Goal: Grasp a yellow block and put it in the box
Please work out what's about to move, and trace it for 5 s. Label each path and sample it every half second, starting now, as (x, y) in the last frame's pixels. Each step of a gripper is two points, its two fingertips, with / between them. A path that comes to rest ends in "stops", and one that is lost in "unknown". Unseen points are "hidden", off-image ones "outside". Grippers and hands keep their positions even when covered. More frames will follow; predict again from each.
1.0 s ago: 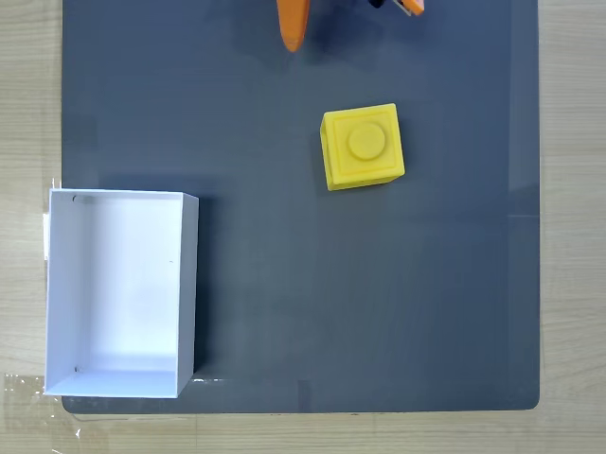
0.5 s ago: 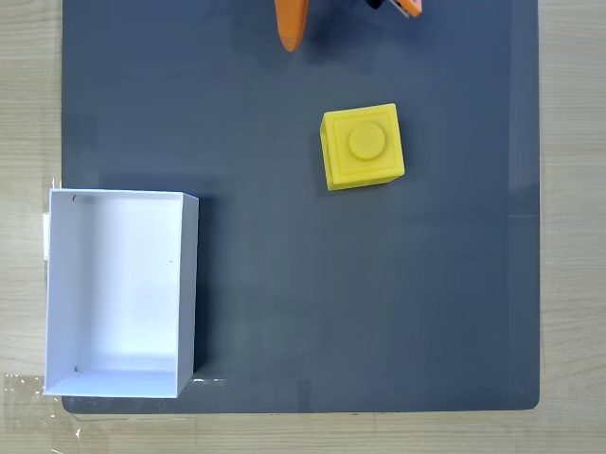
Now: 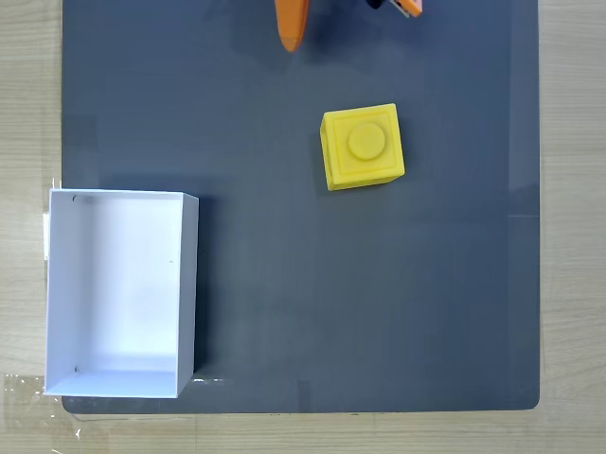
yellow block: (363, 148) (363, 148) (363, 148) (363, 148) (362, 147) (361, 144) (296, 248) (133, 303) (80, 301) (106, 289) (131, 303)
gripper: (293, 49)/(293, 51) (307, 55)/(307, 57) (346, 42)/(347, 48) (347, 72)/(363, 159) (353, 107)/(372, 186) (354, 114)/(365, 160) (330, 197)/(336, 249) (75, 285)/(34, 343) (112, 275)/(85, 322) (131, 267)/(112, 315) (127, 269)/(97, 351)

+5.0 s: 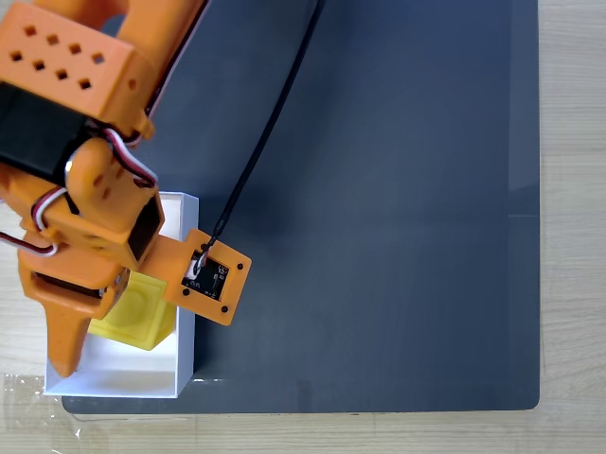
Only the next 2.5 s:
gripper: (127, 269)/(97, 351) (115, 217)/(100, 241) (239, 50)/(238, 52) (295, 46)/(295, 48) (296, 48)/(296, 50) unknown

